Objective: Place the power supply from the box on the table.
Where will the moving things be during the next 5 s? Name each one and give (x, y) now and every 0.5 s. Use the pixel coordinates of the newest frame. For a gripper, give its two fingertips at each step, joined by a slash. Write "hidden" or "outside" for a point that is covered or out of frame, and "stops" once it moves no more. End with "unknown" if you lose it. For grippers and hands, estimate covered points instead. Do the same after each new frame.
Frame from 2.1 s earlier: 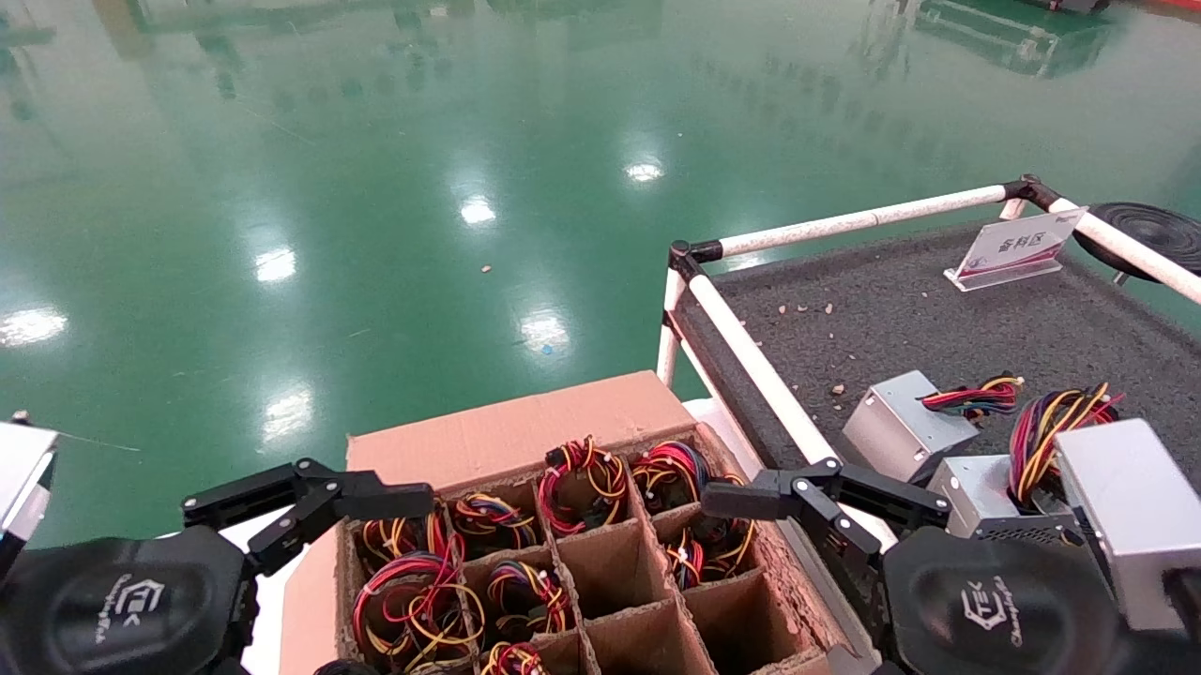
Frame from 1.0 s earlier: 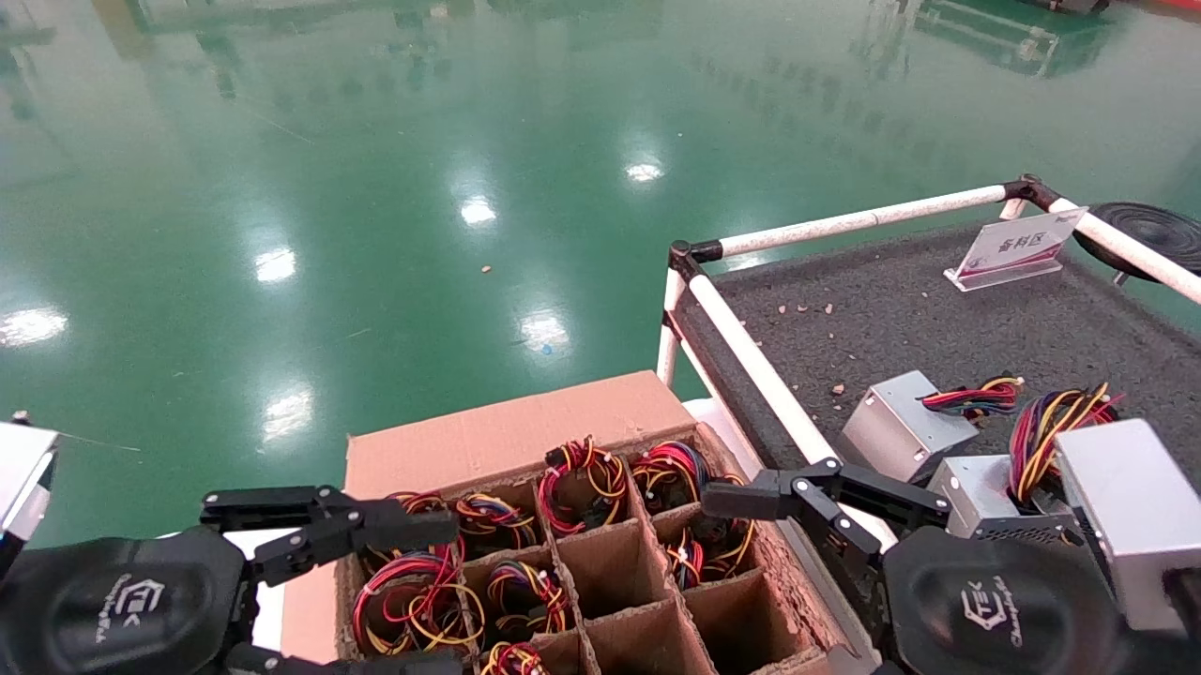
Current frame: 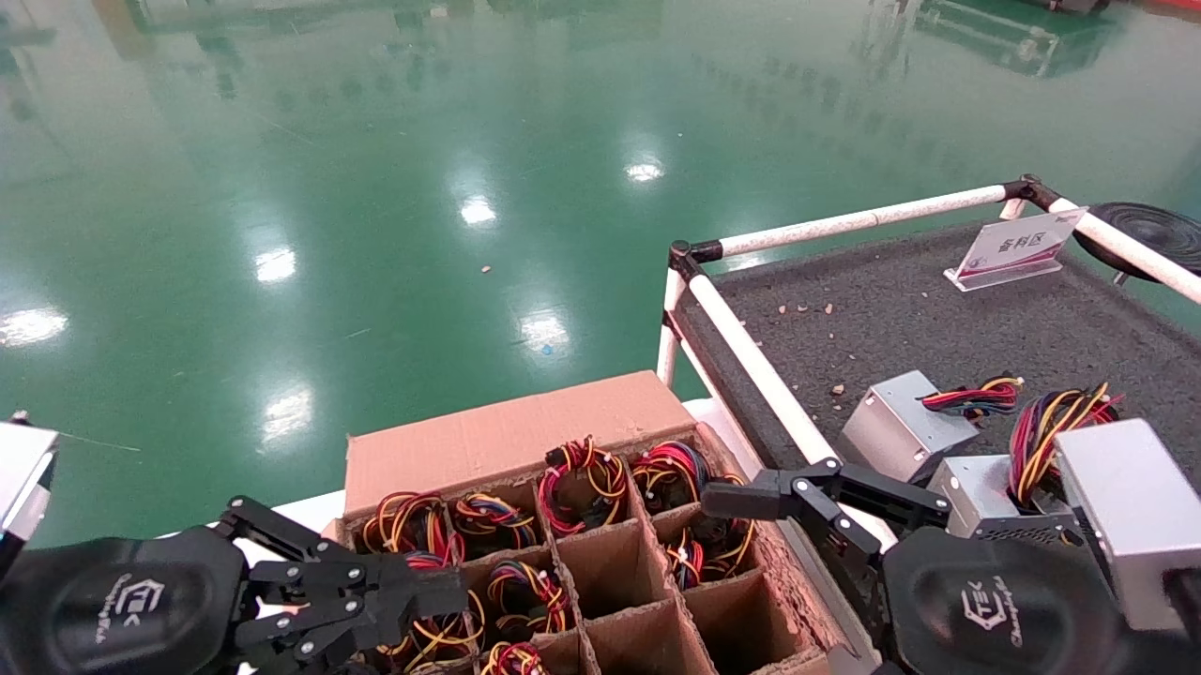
left gripper: (465, 585)/(467, 598) (464, 561)/(467, 618) (456, 531)/(417, 656) (439, 507)/(378, 673) (432, 500)/(375, 673) stops
right gripper: (702, 497)/(736, 673) (727, 466)/(713, 624) (753, 456)/(715, 578) (749, 455)/(703, 545) (729, 452)/(679, 528) (713, 449)/(661, 518) (699, 438)/(648, 502) (689, 435)/(637, 494) (681, 436)/(634, 490) (679, 453)/(634, 487) (674, 465)/(639, 483)

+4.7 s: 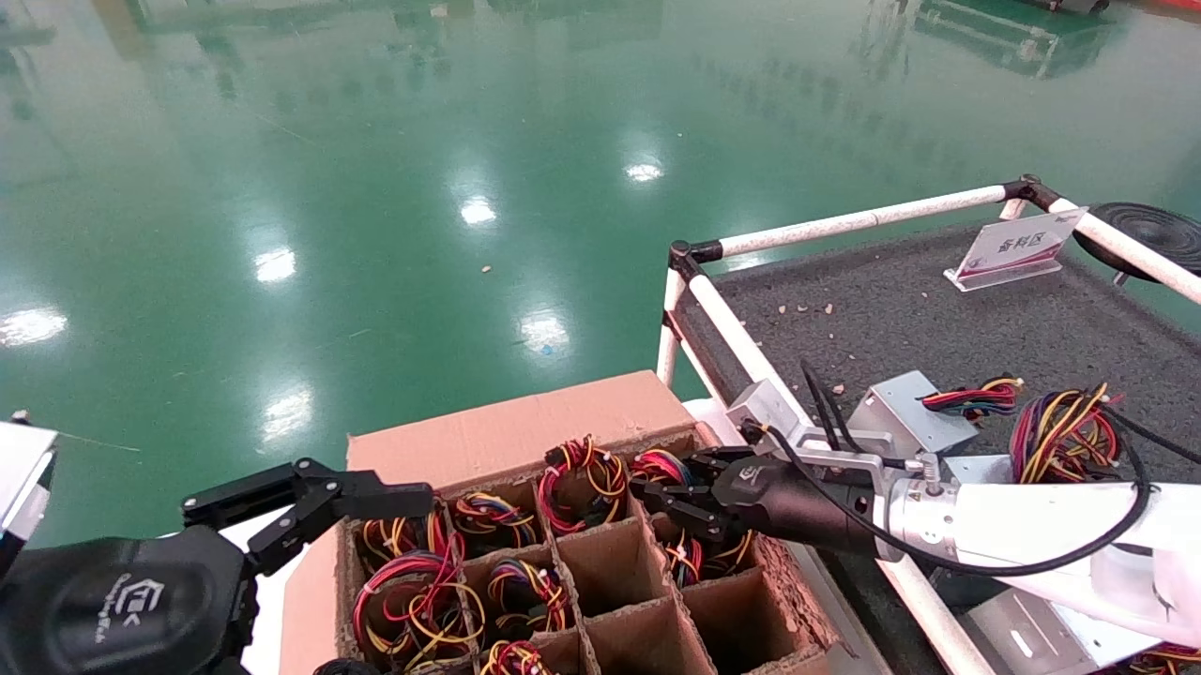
grey power supply with coloured cables: (670, 504) (668, 506) (665, 499) (662, 465) (677, 407) (713, 352) (750, 297) (782, 271) (808, 287) (835, 304) (838, 326)
right gripper: (679, 463)/(632, 487) (671, 465)/(643, 480) (661, 450)/(643, 461) (651, 383)/(634, 393) (668, 286)/(653, 296) (714, 206)/(698, 216) (760, 125)/(744, 136) (799, 90)/(783, 100) (828, 122)/(811, 131) (856, 154)/(839, 161) (863, 186)/(847, 195)

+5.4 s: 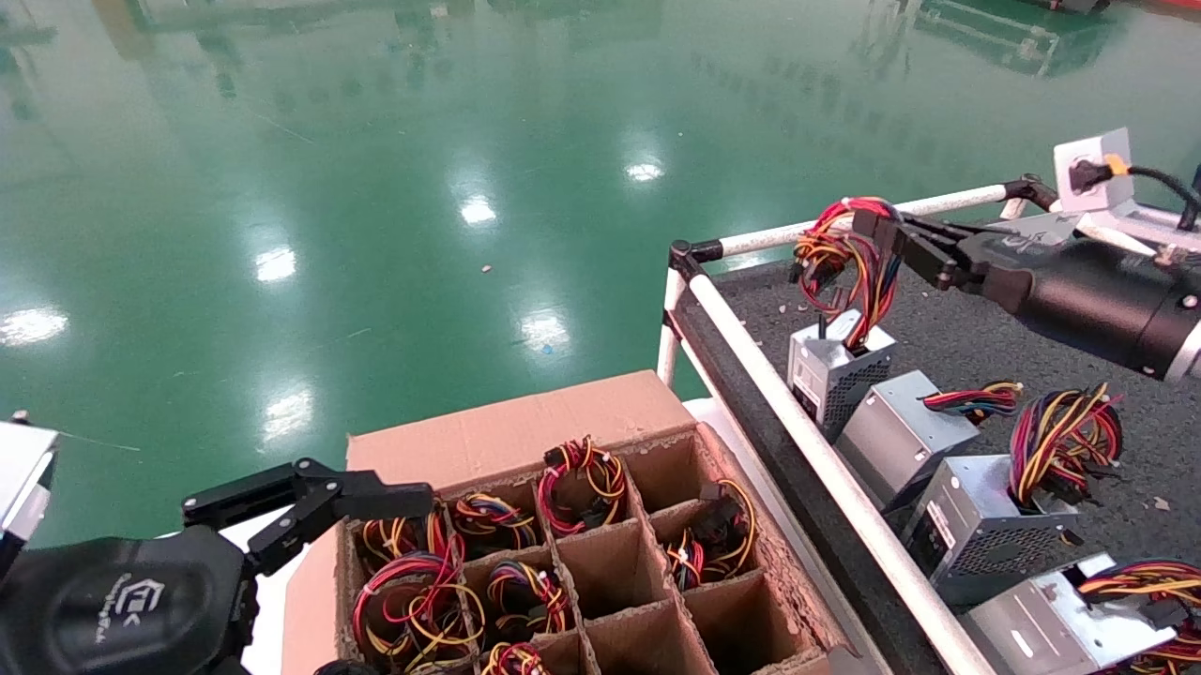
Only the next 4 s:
right gripper: (869, 212)/(854, 221) (871, 253)/(854, 261) (882, 257)/(849, 268) (893, 261)/(844, 276) (917, 241)/(858, 262) (933, 216)/(865, 240) (893, 229)/(829, 276) (833, 278)/(781, 359) (788, 324)/(749, 433)

